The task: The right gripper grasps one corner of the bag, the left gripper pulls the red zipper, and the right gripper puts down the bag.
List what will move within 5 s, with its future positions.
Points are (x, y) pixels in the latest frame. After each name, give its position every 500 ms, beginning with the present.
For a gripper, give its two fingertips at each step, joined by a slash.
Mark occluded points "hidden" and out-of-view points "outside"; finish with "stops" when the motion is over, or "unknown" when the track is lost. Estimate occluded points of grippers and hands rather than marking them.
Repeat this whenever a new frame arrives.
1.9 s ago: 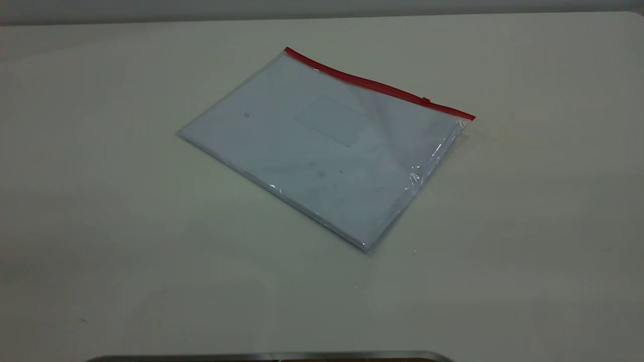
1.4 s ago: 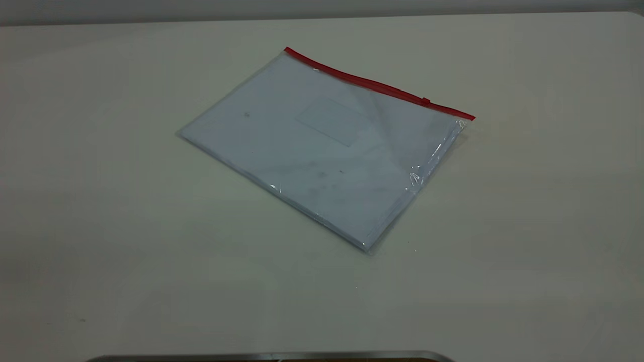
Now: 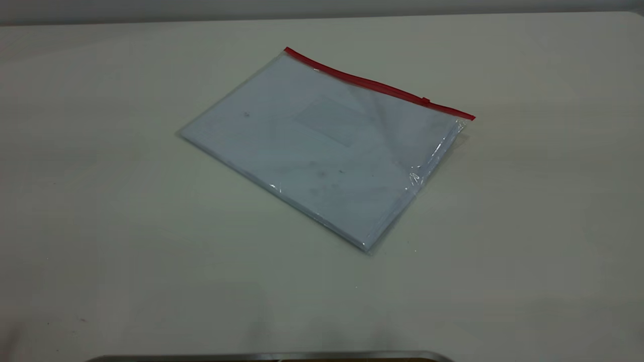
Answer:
clear plastic bag with red zipper: (327, 143) (327, 143) (327, 143) (327, 143) (327, 143) (327, 142) (322, 141) (308, 159) (288, 171) (279, 168) (280, 168)
robot's left gripper: outside outside outside outside outside outside outside outside/(196, 17) (258, 38)/(266, 64) (304, 40)/(312, 68) (326, 41)/(338, 66)
robot's right gripper: outside outside (611, 88)/outside (498, 112)/(533, 117) (450, 126)/(477, 136) (433, 135)/(456, 143) (418, 116)/(420, 117) (398, 111)/(398, 111) (370, 102)/(370, 102) (363, 94)/(364, 94) (363, 95)/(363, 94)

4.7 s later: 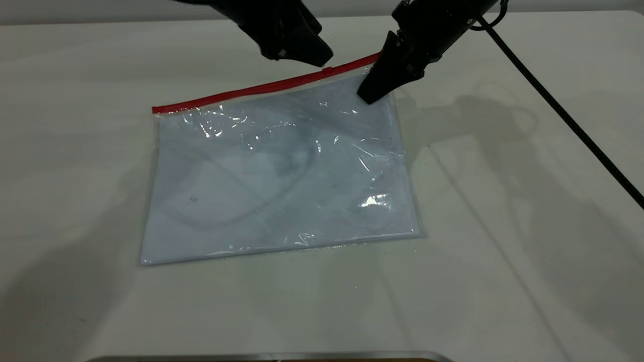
clear plastic bag with red zipper: (280, 168) (280, 168) (282, 167) (288, 164) (294, 161) (313, 157) (340, 152) (366, 147) (366, 155) (366, 162) (366, 164)
robot's left gripper: (319, 32)/(330, 59) (331, 50)/(341, 73) (333, 56)/(339, 71) (333, 73)/(337, 81) (335, 76)/(336, 78) (315, 66)/(316, 68) (254, 96)/(256, 98) (221, 110)/(222, 113) (204, 78)/(221, 91) outside outside
robot's right gripper: (363, 95)/(364, 94) (363, 95)/(363, 94) (363, 95)/(363, 94) (363, 95)/(363, 94) (366, 92)/(367, 91) (416, 68)/(416, 67) (442, 63)/(443, 63) (446, 65)/(447, 64) (458, 39)/(476, 33) outside outside

